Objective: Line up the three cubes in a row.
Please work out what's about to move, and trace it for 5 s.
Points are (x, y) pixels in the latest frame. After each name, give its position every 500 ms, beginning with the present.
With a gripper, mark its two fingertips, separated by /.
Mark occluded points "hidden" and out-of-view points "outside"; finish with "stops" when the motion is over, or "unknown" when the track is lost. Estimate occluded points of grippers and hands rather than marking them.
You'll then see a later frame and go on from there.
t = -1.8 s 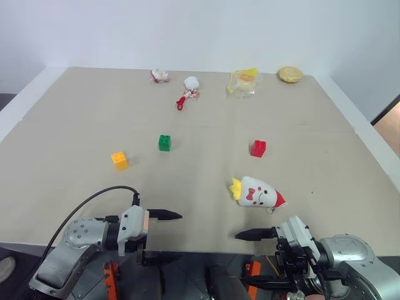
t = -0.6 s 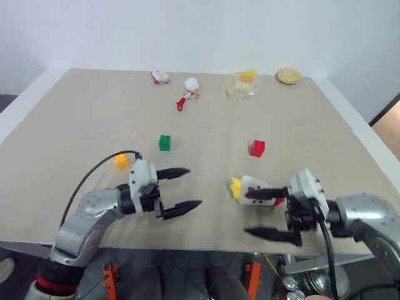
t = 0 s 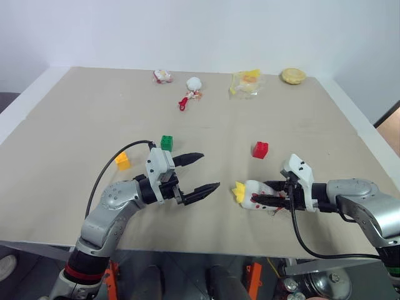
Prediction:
white plush toy with red tip and yellow crown: (261, 195) (292, 169) (381, 171) hidden (385, 181) (388, 185) stops
red cube: (258, 148) (258, 148) (258, 148) (258, 148) (258, 148) (258, 148) (258, 146) (255, 138) (239, 174) (232, 194) (234, 198)
left gripper: (204, 155)/(221, 183) (211, 147)/(226, 175) (260, 136)/(274, 164) (254, 134)/(270, 162) (231, 128)/(246, 154) (213, 125)/(231, 148) (202, 123)/(221, 144) (202, 127)/(219, 149) (195, 157)/(203, 186) (191, 169)/(196, 200) (190, 162)/(199, 192)
right gripper: (258, 184)/(250, 199) (289, 163)/(284, 167) (377, 164)/(361, 175) (387, 161)/(363, 170) (355, 148)/(326, 156) (301, 145)/(276, 148) (265, 142)/(247, 142) (262, 133)/(245, 136) (235, 169)/(231, 180) (221, 187)/(223, 205) (221, 183)/(224, 209)

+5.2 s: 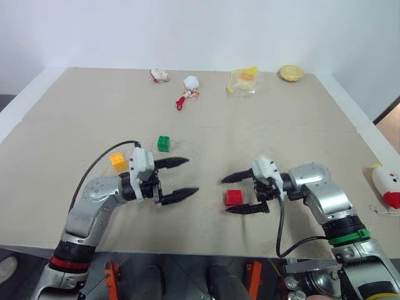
green cube: (165, 143) (165, 143) (165, 143) (165, 143) (181, 163) (192, 183) (199, 194) stops
left gripper: (190, 160)/(199, 189) (177, 153)/(193, 171) (165, 146)/(186, 153) (157, 139)/(178, 139) (183, 158)/(193, 165) (200, 178)/(203, 191) (207, 189)/(209, 203) (210, 188)/(212, 207) (178, 159)/(191, 175) (117, 132)/(143, 131) (103, 151)/(128, 147)
right gripper: (221, 181)/(225, 211) (221, 160)/(221, 187) (222, 138)/(216, 163) (223, 121)/(212, 144) (230, 142)/(226, 169) (236, 157)/(237, 187) (238, 161)/(239, 193) (239, 162)/(240, 194) (235, 151)/(234, 181) (223, 133)/(218, 161) (210, 132)/(208, 159)

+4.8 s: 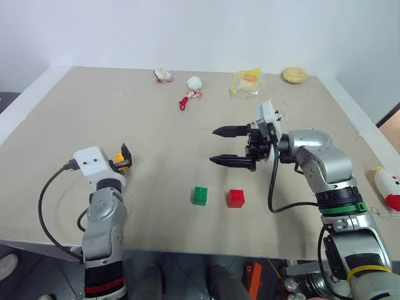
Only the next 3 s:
yellow cube: (120, 161) (120, 161) (120, 161) (155, 154) (159, 169) (164, 183) (165, 194)
left gripper: (98, 148)/(124, 143) (109, 154)/(134, 152) (114, 155)/(127, 152) (160, 148)/(170, 154) (167, 164)/(173, 172) (174, 180)/(175, 191) (178, 191)/(176, 204)
right gripper: (212, 133)/(209, 159) (208, 130)/(206, 158) (209, 129)/(207, 157) (217, 149)/(221, 181) (223, 152)/(225, 185) (228, 156)/(229, 188) (231, 156)/(231, 190)

